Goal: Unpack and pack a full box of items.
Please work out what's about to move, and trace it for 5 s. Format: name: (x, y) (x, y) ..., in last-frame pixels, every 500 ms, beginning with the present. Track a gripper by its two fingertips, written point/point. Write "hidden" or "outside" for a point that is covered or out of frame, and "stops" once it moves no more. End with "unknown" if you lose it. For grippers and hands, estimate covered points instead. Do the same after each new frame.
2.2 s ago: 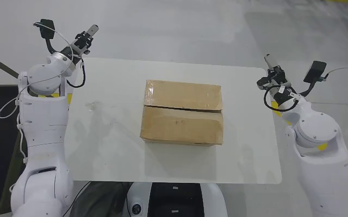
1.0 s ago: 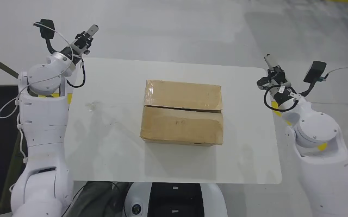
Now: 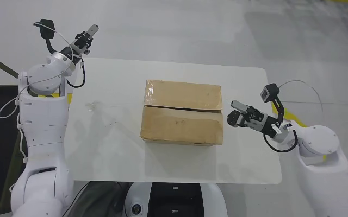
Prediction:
brown cardboard box: (183, 113) (183, 113) (183, 113) (183, 113) (183, 113) (183, 113) (183, 114) (183, 118) (182, 125) (182, 124) (182, 121)
robot's right gripper: (233, 102)/(228, 116) (232, 104)/(225, 119) (234, 106)/(228, 119) (232, 108)/(229, 120) (228, 108)/(225, 120) (226, 109)/(222, 120) (233, 117)/(223, 125) (233, 136)/(221, 139) (217, 162)/(213, 161) (199, 164)/(206, 166) (191, 156)/(203, 160)

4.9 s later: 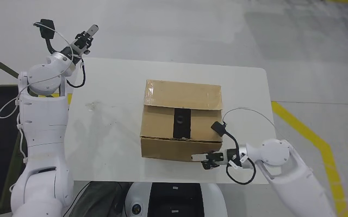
robot's left gripper: (86, 44)/(97, 26) (86, 44)/(97, 26) (86, 44)/(97, 26) (86, 44)/(97, 26) (86, 44)/(97, 26) (86, 44)/(97, 26) (104, 40)/(111, 26) (138, 61)/(137, 52) (142, 71)/(135, 62) (144, 73)/(136, 63) (157, 102)/(150, 94)
robot's right gripper: (192, 157)/(203, 161) (191, 160)/(201, 162) (204, 149)/(209, 151) (240, 119)/(235, 127) (258, 108)/(248, 120) stops

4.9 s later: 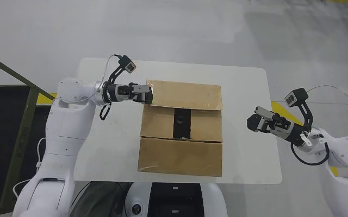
brown cardboard box: (182, 127) (182, 127) (182, 127) (182, 127) (181, 127) (181, 127) (181, 120) (182, 115) (181, 116) (181, 123) (182, 127)
robot's left gripper: (156, 97)/(148, 88) (163, 120)/(158, 109) (159, 123)/(154, 108) (156, 114)/(149, 97) (156, 101)/(143, 83) (159, 84)/(141, 65) (166, 71)/(152, 45) (164, 59)/(155, 32) (160, 56)/(163, 33) (159, 67)/(167, 45) (156, 75)/(164, 54)

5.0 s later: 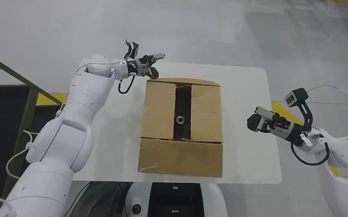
brown cardboard box: (182, 127) (183, 122) (183, 118) stops
robot's left gripper: (156, 75)/(164, 54) (148, 55)/(149, 34) (141, 64)/(134, 45) (121, 79)/(109, 63) (96, 75)/(80, 58) stops
robot's right gripper: (258, 108)/(248, 120) (258, 108)/(248, 120) (258, 108)/(248, 120) (258, 108)/(248, 120) (258, 108)/(248, 120) (258, 108)/(248, 120) (246, 109)/(240, 119) (199, 105)/(201, 120) (179, 114)/(187, 127) (178, 116)/(186, 128) (165, 118)/(178, 129)

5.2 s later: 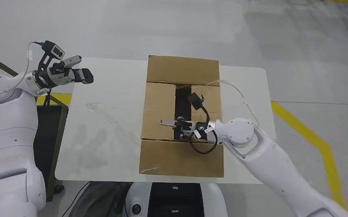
brown cardboard box: (183, 117) (183, 117) (183, 117) (180, 117) (176, 116) stops
robot's left gripper: (95, 74)/(78, 57) (95, 74)/(78, 57) (95, 74)/(78, 57) (95, 74)/(78, 57) (93, 71)/(74, 53) (99, 65)/(77, 47) (122, 79)/(112, 59) (126, 85)/(120, 64) (130, 88)/(128, 68) (119, 75)/(111, 54) (123, 69)/(117, 53)
robot's right gripper: (161, 121)/(174, 131) (167, 116)/(173, 128) (155, 122)/(161, 130) (126, 128)/(142, 130) (108, 137)/(130, 137) (102, 140)/(126, 138) (103, 142)/(126, 140) (122, 130)/(141, 129) (155, 128)/(167, 129) (163, 131)/(173, 132) (178, 132)/(184, 134)

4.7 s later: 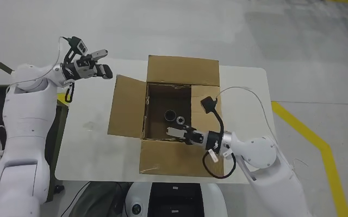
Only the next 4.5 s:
brown cardboard box: (173, 116) (176, 116) (182, 117) (181, 117) (182, 117) (175, 116) stops
robot's left gripper: (114, 71)/(105, 51) (132, 69)/(131, 56) (146, 65)/(149, 53) (128, 59)/(124, 44) (118, 50)/(108, 32) (119, 59)/(109, 41) (127, 78)/(125, 58) (132, 89)/(133, 69) (132, 84)/(132, 65) (128, 76)/(126, 60)
robot's right gripper: (168, 131)/(176, 131) (185, 135)/(189, 136) (197, 140)/(196, 140) (187, 129)/(183, 130) (146, 123)/(150, 126) (115, 134)/(128, 137) (118, 136)/(131, 136) (142, 135)/(152, 133) (159, 136)/(164, 134) (170, 136)/(174, 134)

